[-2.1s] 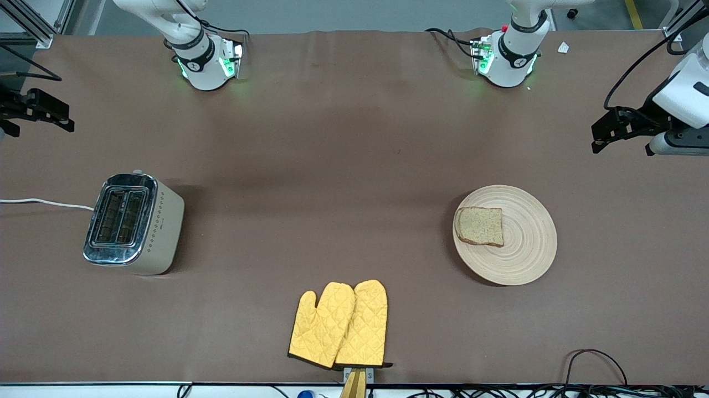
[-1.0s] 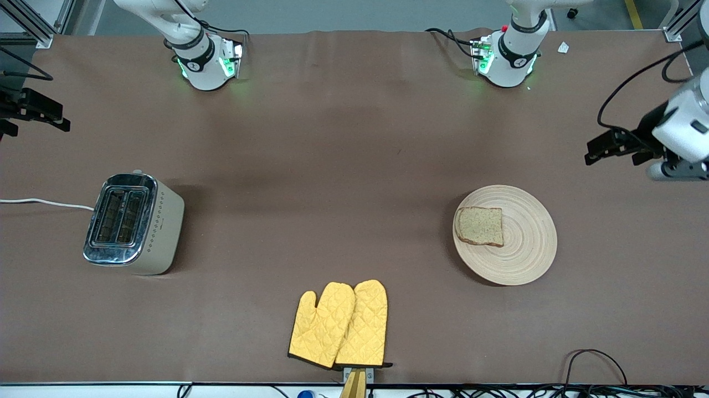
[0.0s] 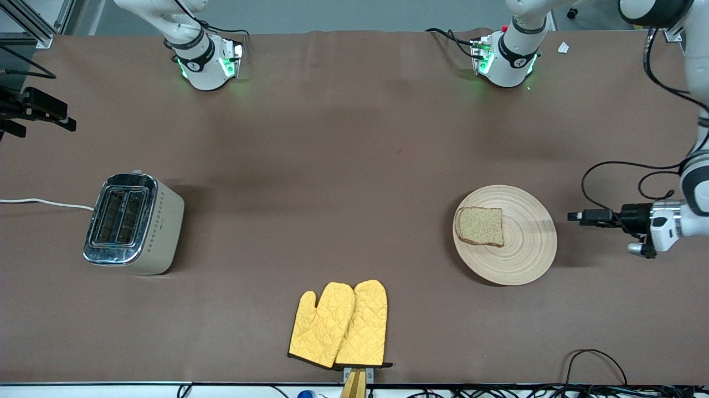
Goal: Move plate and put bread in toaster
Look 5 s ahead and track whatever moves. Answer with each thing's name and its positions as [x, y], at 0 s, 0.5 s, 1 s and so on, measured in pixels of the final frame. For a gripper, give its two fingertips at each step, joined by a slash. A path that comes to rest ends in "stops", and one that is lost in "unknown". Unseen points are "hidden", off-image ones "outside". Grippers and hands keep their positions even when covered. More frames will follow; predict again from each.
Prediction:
round wooden plate: [505, 234] [505, 234] [504, 234] [504, 234] [473, 236] [412, 237] [331, 235] [286, 222] [280, 222] stops
slice of bread: [480, 226] [479, 226] [479, 226] [479, 226] [448, 226] [387, 228] [307, 229] [264, 218] stops
robot's left gripper: [568, 217]/[579, 222] [548, 222]/[555, 228] [542, 227]/[546, 230] [545, 230]/[546, 231] [519, 234]/[520, 235] [461, 236]/[462, 236] [370, 229]/[371, 229] [324, 214]/[325, 214] [319, 214]/[320, 214] [316, 216]/[322, 217] [336, 230]/[355, 235]
robot's right gripper: [28, 133]/[74, 127] [49, 137]/[94, 130] [89, 168]/[129, 160] [125, 188]/[162, 184] [147, 198]/[183, 195] [166, 206]/[199, 205] [196, 217]/[228, 219] [203, 227]/[233, 229] [209, 227]/[241, 226] [214, 224]/[244, 224] [215, 218]/[244, 220]

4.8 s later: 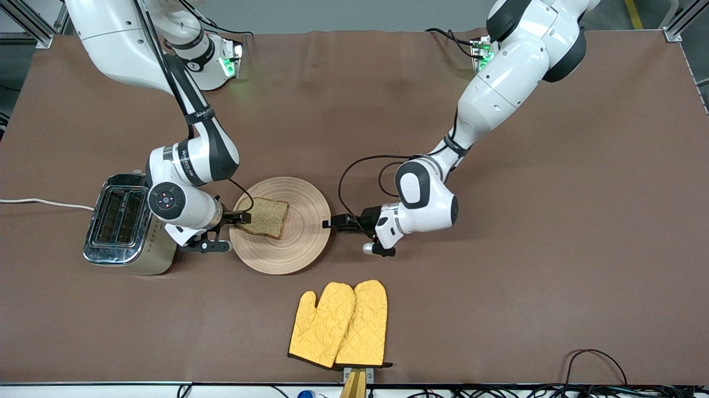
slice of bread: [263, 218] [263, 218] [263, 218] [263, 218] [264, 219] [265, 219] [263, 219] [252, 215] [238, 210] hidden hidden
robot's left gripper: [322, 225]/[335, 228] [360, 234]/[382, 239] [442, 243]/[470, 251] [522, 230]/[561, 240] [563, 203]/[610, 212] [602, 183]/[654, 189] [619, 164]/[674, 168] [615, 163]/[670, 167] [601, 159]/[651, 165] [609, 157]/[658, 161] [608, 157]/[657, 161]
robot's right gripper: [214, 221]/[244, 221] [213, 213]/[242, 217] [225, 207]/[249, 214] [236, 207]/[250, 211] [239, 209]/[245, 211] [242, 210]/[242, 211] [240, 208]/[241, 208] [235, 205]/[236, 205] [211, 199]/[212, 199] [182, 190]/[183, 190] [119, 186]/[119, 186]

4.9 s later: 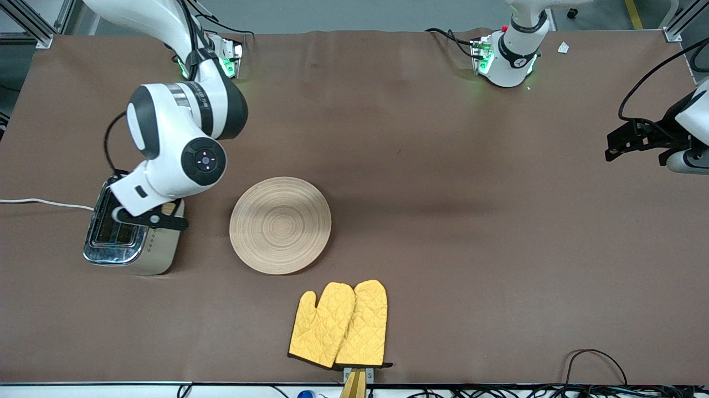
slice of bread: hidden hidden hidden hidden hidden [104, 216] [116, 218] [125, 220] stops
robot's right gripper: [134, 187]/[135, 188] [77, 187]/[78, 187] [83, 192]/[84, 192] [88, 195]/[88, 195] [89, 202]/[89, 202] [95, 207]/[96, 208] [107, 212]/[108, 212] [128, 213]/[142, 215] [135, 203]/[174, 212] [101, 179]/[144, 194] [27, 148]/[73, 154]

